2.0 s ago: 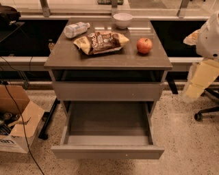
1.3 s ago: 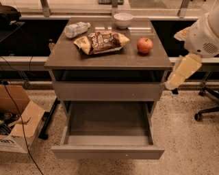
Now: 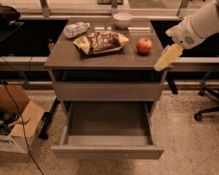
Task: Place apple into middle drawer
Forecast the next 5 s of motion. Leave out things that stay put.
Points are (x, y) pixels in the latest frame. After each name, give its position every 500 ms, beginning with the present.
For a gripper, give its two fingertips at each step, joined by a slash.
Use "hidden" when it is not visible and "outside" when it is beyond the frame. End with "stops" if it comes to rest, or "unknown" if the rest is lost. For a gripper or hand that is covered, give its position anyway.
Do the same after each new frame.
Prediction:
red apple: (144, 45) (144, 45) (144, 45) (144, 45) (144, 45) (142, 46) (140, 45) (141, 43) (145, 41) (145, 47) (139, 62)
robot gripper with yellow fingers: (157, 69)/(167, 33) (151, 64)/(164, 32) (144, 59)/(160, 31) (141, 58)/(156, 33) (138, 58)/(152, 35) (136, 56)/(144, 39) (136, 53)/(140, 40) (137, 51)/(141, 38) (141, 50)/(145, 35) (141, 57)/(145, 40) (135, 72)/(139, 55)

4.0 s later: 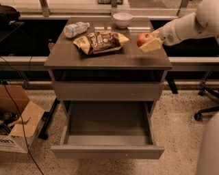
red apple: (145, 41) (145, 47) (139, 62) (134, 75) (132, 81) (129, 94) (128, 102) (126, 107) (123, 112) (121, 118) (119, 123)
robot gripper with yellow fingers: (141, 50)/(145, 35) (141, 57)/(145, 40) (135, 72)/(139, 55) (130, 85)/(134, 68) (127, 91)/(132, 73) (125, 103)/(130, 88) (123, 110)/(128, 96) (122, 115)/(127, 101) (119, 119)/(124, 106) (117, 125)/(122, 113) (115, 129)/(120, 118)

